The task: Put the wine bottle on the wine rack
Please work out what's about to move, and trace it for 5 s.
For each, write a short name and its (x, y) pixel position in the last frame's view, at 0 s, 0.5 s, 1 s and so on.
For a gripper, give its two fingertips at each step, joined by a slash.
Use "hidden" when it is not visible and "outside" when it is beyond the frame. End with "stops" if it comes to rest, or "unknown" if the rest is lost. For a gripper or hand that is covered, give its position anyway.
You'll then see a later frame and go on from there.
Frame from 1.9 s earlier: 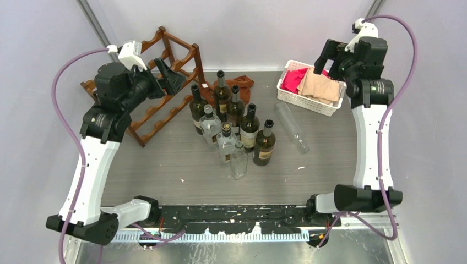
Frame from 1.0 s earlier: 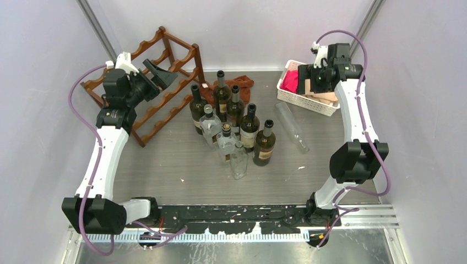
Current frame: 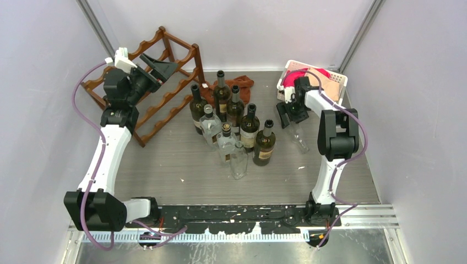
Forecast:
clear glass wine bottle: (290, 125) (301, 107) (306, 69) (283, 30) (258, 26) (251, 28) (247, 29) (234, 30) (219, 31) (183, 56) (158, 110)
robot's left gripper: (166, 74)/(176, 64) (175, 73)/(186, 63) (196, 59)/(207, 50) (228, 55)/(239, 46) (246, 56)/(256, 43) (252, 47)/(255, 32) (256, 44)/(257, 34) (252, 48)/(253, 40) (226, 41)/(225, 33) (181, 66)/(187, 58) (156, 127)/(168, 121)
robot's right gripper: (283, 128)/(296, 123) (289, 124)/(300, 121) (297, 66)/(309, 69) (278, 16)/(281, 27) (248, 16)/(248, 26) (244, 18)/(243, 27) (242, 20)/(241, 29) (241, 20)/(239, 33) (243, 22)/(241, 31) (266, 31)/(272, 35) (283, 57)/(297, 58)

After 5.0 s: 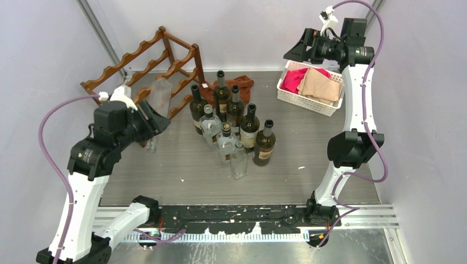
clear glass wine bottle: (158, 111) (165, 126) (171, 136) (170, 136) (166, 133) (161, 130) (158, 136) (163, 145) (167, 152) (170, 154) (172, 154)
robot's left gripper: (156, 126)/(168, 120) (156, 146)/(169, 141) (161, 147)/(174, 142) (158, 150)/(170, 145) (153, 149)/(165, 143) (149, 144)/(160, 137) (146, 144)/(161, 133) (151, 145)/(164, 135) (154, 149)/(165, 140) (158, 158)/(172, 147) (163, 168)/(178, 158)
robot's right gripper: (283, 57)/(297, 58) (285, 68)/(300, 69) (285, 71)/(299, 71) (285, 71)/(300, 72) (285, 71)/(300, 71) (283, 75)/(298, 76) (283, 77)/(298, 78) (283, 78)/(298, 78) (283, 79)/(298, 80) stops

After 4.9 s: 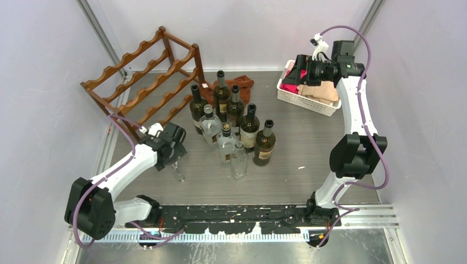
clear glass wine bottle: (171, 155) (172, 152) (173, 145) (172, 136) (167, 131) (157, 126) (150, 121) (146, 118) (144, 117) stops
robot's left gripper: (163, 165)/(179, 155) (168, 163)/(178, 156) (162, 155)/(173, 148) (158, 149)/(169, 143) (152, 144)/(162, 138) (145, 138)/(155, 131) (142, 137)/(156, 127) (144, 134)/(158, 124) (145, 136)/(155, 131) (149, 138)/(154, 136) (149, 137)/(154, 135)

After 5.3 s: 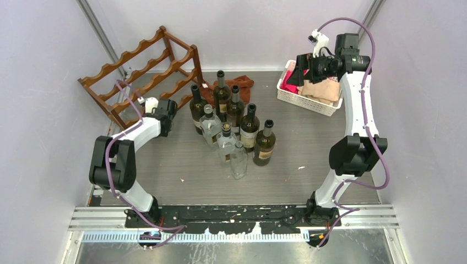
robot's left gripper: (148, 135)/(153, 133) (149, 128)/(154, 126) (145, 126)/(150, 125) (139, 127)/(144, 128) (144, 123)/(149, 124) (149, 121)/(153, 123) (147, 133)/(154, 134) (148, 137)/(164, 137) (153, 125)/(171, 124) (145, 86)/(164, 90) (150, 82)/(158, 86)
robot's right gripper: (287, 82)/(303, 78) (287, 89)/(302, 83) (287, 87)/(303, 80) (287, 87)/(303, 80) (287, 88)/(303, 81) (287, 89)/(302, 82) (287, 90)/(302, 83) (286, 91)/(301, 83) (287, 95)/(302, 84) (281, 94)/(294, 82) (280, 95)/(294, 83)

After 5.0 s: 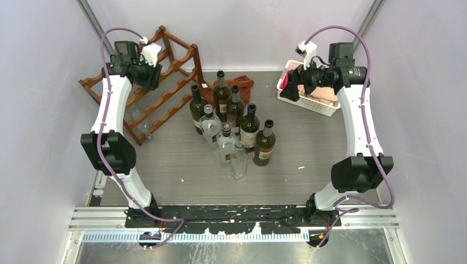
clear glass wine bottle: (137, 117) (143, 119) (147, 120) (150, 119) stops
wooden wine rack: (146, 84) (150, 85) (156, 85) (161, 86) (165, 86) stops
brown cloth: (228, 90) (230, 90) (233, 91) (235, 92) stops
robot's left gripper: (149, 81)/(158, 85) (161, 85)/(163, 86) (168, 86)/(170, 88) (173, 87)/(174, 89) (172, 90)/(174, 92) (157, 73)/(173, 82) (145, 106)/(159, 103) (154, 149)/(162, 140) (150, 144)/(157, 135) (150, 139)/(156, 132) (155, 139)/(158, 135)
robot's right gripper: (280, 95)/(294, 83) (280, 95)/(294, 84) (280, 96)/(294, 84) (281, 97)/(294, 85) (280, 97)/(294, 85) (280, 98)/(294, 86) (280, 98)/(293, 86) (279, 99)/(292, 88) stops

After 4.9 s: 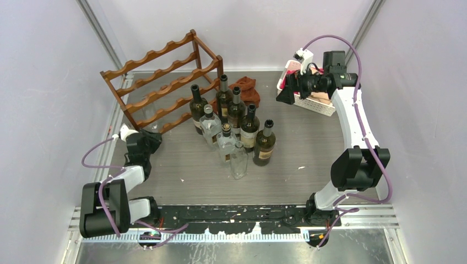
clear glass wine bottle: (151, 116) (151, 115) (149, 113) (148, 112) (147, 112) (144, 109) (143, 107) (143, 107) (144, 109) stops
robot's left gripper: (155, 139)/(158, 135) (154, 141)/(157, 136) (158, 139)/(160, 134) (160, 134)/(161, 129) (162, 135)/(163, 130) (162, 133)/(164, 128) (158, 132)/(161, 127) (153, 138)/(158, 126) (151, 146)/(156, 136) (147, 113)/(162, 105) (177, 84)/(191, 86)
robot's right gripper: (277, 99)/(290, 90) (278, 98)/(292, 90) (279, 97)/(293, 88) (281, 96)/(295, 88) (281, 96)/(295, 87) (284, 95)/(297, 87) (284, 95)/(297, 87) (284, 95)/(298, 87) (284, 95)/(298, 87) (285, 94)/(298, 84) (282, 93)/(293, 80)

